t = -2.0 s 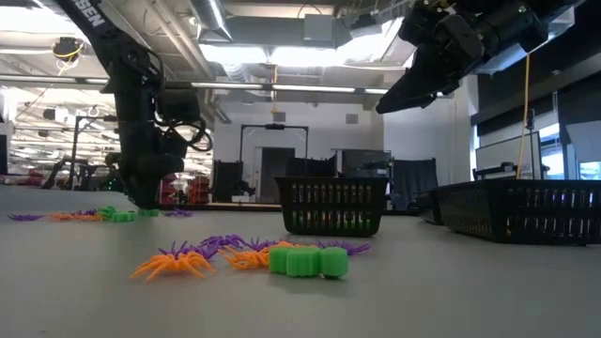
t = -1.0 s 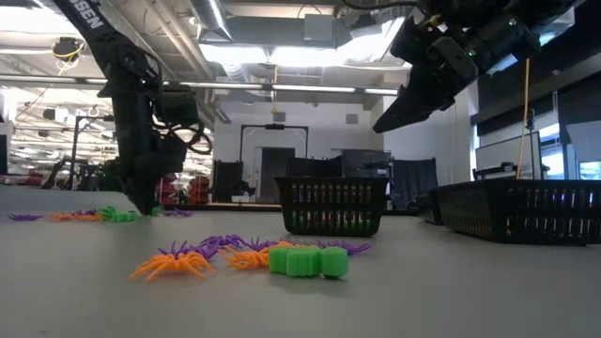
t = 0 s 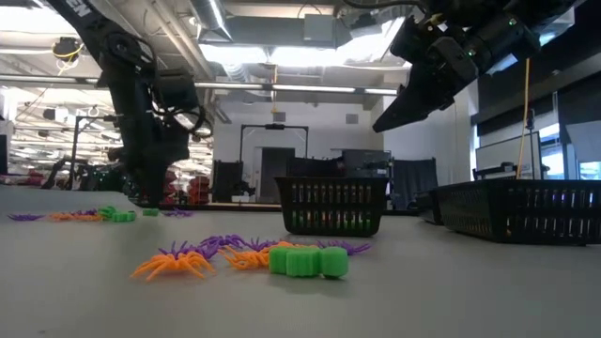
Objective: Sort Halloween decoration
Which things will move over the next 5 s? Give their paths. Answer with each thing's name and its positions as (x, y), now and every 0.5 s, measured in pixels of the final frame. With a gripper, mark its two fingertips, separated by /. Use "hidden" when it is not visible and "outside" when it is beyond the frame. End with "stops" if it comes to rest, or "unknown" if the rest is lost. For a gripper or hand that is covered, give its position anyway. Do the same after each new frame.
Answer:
green plastic toy: (150, 212) (153, 211) (153, 211) (148, 212) (144, 212) (144, 209) (144, 210) (161, 202) (247, 158) (316, 124) hidden
robot's left gripper: (153, 200)/(158, 201) (154, 211)/(161, 213) (159, 209)/(165, 211) (149, 200)/(156, 202) (146, 199)/(156, 201) (141, 210)/(152, 211) (142, 217)/(149, 218) (164, 199)/(165, 199) (289, 113)/(290, 112) (333, 137)/(335, 133) (315, 127)/(319, 121)

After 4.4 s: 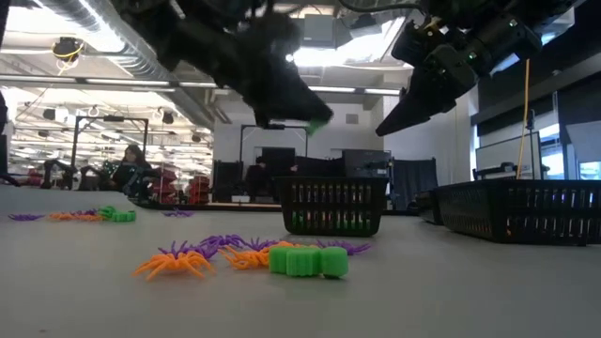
purple toy spider: (174, 214) (174, 214) (174, 214) (174, 214) (174, 214) (174, 214) (201, 190) (235, 160) (269, 130) (307, 70) (308, 72)
purple toy spider: (181, 214) (181, 214) (181, 214) (182, 214) (183, 214) (184, 214) (190, 214) (197, 215) (204, 215) stops
robot's left gripper: (331, 123)/(332, 121) (326, 133)/(331, 127) (238, 126)/(245, 127) (174, 179)/(183, 181) (162, 212)/(170, 215) (160, 216)/(167, 220) (165, 219)/(165, 219) (175, 198)/(175, 198) (270, 131)/(270, 131) (303, 73)/(303, 73) (302, 74)/(302, 74)
robot's right gripper: (380, 131)/(378, 134) (382, 133)/(380, 136) (384, 135)/(382, 138) (378, 127)/(376, 131) (379, 128)/(377, 132) (378, 128)/(376, 132) (378, 128)/(376, 132) (378, 128)/(376, 132) (353, 104)/(352, 110) (318, 91)/(316, 97) (320, 61)/(313, 72)

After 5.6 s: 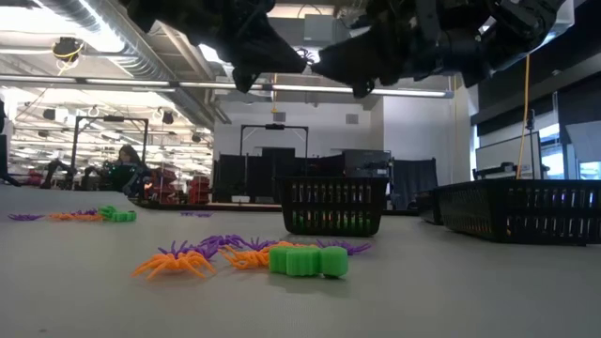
purple toy spider: (303, 58) (317, 65) (314, 69) (311, 74) (345, 97) (379, 119) (400, 132) hidden hidden hidden hidden
robot's left gripper: (305, 67)/(305, 67) (312, 73)/(312, 73) (311, 76)/(311, 76) (309, 81)/(309, 81) (308, 83)/(308, 83) (296, 105)/(299, 101) (281, 137)/(285, 135) (271, 153)/(276, 149) (240, 175)/(246, 173) (193, 196)/(200, 196) (177, 204)/(184, 205)
robot's right gripper: (320, 55)/(313, 67) (323, 48)/(315, 61) (318, 64)/(318, 65) (317, 71)/(317, 71) (334, 78)/(334, 78) (371, 111)/(371, 111) (419, 140)/(419, 140) (446, 162)/(447, 163) (439, 158)/(445, 159) (428, 147)/(434, 150) (427, 147)/(433, 149)

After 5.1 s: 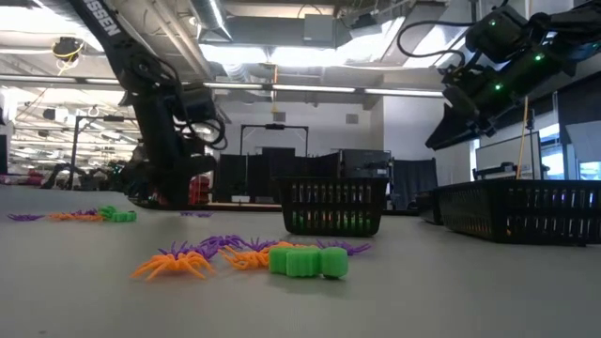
purple toy spider: (188, 214) (204, 197) (220, 179) (236, 161) (272, 122) (284, 107) (285, 106) (284, 106) (289, 110) (330, 127) (414, 152)
robot's left gripper: (176, 209)/(183, 210) (180, 215)/(185, 216) (187, 208)/(187, 208) (238, 155)/(238, 155) (271, 115)/(271, 115) (277, 108)/(277, 108) (278, 106)/(278, 106) (280, 103)/(280, 103) (279, 105)/(280, 104) (267, 120)/(272, 118) (264, 122)/(270, 119)
robot's right gripper: (427, 146)/(433, 149) (426, 145)/(432, 148) (426, 145)/(432, 148) (414, 133)/(419, 139) (361, 119)/(363, 128) (305, 102)/(307, 112) (287, 101)/(290, 111) (286, 107)/(288, 111) (287, 112)/(287, 113) (330, 128)/(330, 128) (417, 155)/(417, 156)

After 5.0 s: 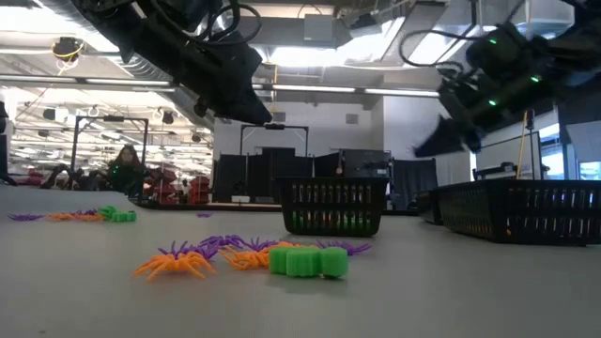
purple toy spider: (204, 215) (204, 215) (204, 215) (204, 215) (212, 213) (232, 185) (278, 136) (301, 112) stops
robot's left gripper: (264, 122)/(270, 119) (262, 123)/(268, 122) (215, 172)/(221, 171) (202, 209)/(209, 209) (212, 220)/(217, 220) (227, 195)/(227, 195) (306, 111)/(306, 111) (310, 103)/(310, 103) (311, 101)/(311, 101) (312, 101)/(312, 101) (307, 106)/(310, 103)
robot's right gripper: (417, 155)/(417, 156) (426, 159)/(432, 162) (418, 145)/(423, 149) (416, 143)/(422, 147) (417, 145)/(423, 149) (417, 143)/(422, 148) (397, 115)/(398, 125) (351, 95)/(352, 106) (296, 100)/(297, 111) (294, 116)/(294, 118) (295, 121)/(295, 121)

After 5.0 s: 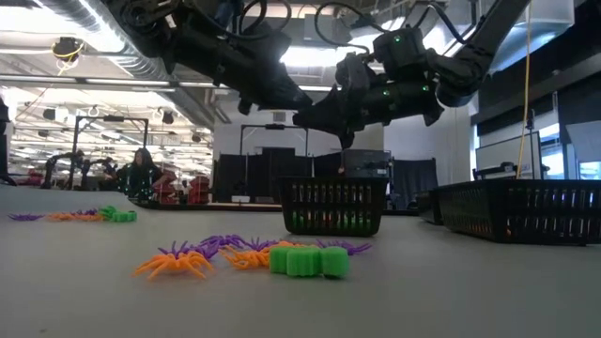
purple toy spider: (301, 114) (324, 122) (405, 136) hidden hidden hidden hidden hidden hidden hidden hidden
robot's left gripper: (307, 106)/(310, 103) (287, 109)/(297, 107) (268, 140)/(277, 138) (269, 136)/(279, 133) stops
robot's right gripper: (295, 121)/(295, 121) (322, 130)/(322, 130) (401, 133)/(401, 133) (448, 147)/(449, 148) (441, 140)/(448, 146) (416, 130)/(422, 139) (369, 147)/(374, 152) (342, 198)/(346, 198) (340, 221)/(343, 219) (355, 200)/(355, 200) (397, 150)/(397, 151)

